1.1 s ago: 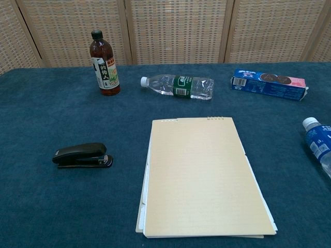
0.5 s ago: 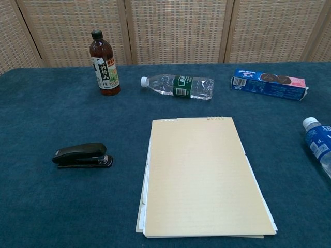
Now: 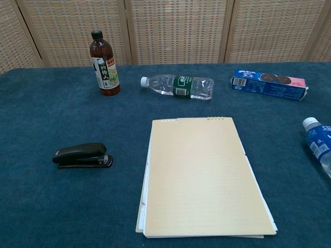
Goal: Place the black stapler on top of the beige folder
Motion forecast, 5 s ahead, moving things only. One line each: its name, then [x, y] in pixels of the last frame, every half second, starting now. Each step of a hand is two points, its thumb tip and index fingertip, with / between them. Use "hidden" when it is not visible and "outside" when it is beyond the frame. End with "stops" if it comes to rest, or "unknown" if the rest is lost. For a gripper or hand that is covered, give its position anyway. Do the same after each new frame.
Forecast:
black stapler: [83, 156] [83, 156] [83, 156] [83, 156] [83, 156] [87, 152] [95, 147] [130, 127] [173, 141] [195, 156] [199, 165]
five-fingered robot hand: outside outside [36, 143]/[55, 96] [66, 154]/[80, 123] [81, 159]/[91, 140] [91, 156]/[97, 141] [102, 150]/[104, 134] [140, 130]/[142, 114] [185, 146]/[186, 129] [204, 161]/[206, 144] [208, 171]/[223, 136]

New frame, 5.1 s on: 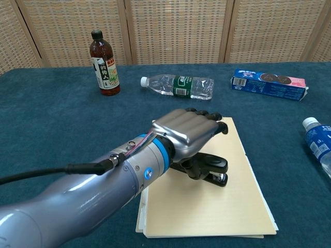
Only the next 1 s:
five-fingered robot hand: [208, 173]/[226, 133] [163, 142]/[181, 95] [57, 126]/[72, 67]

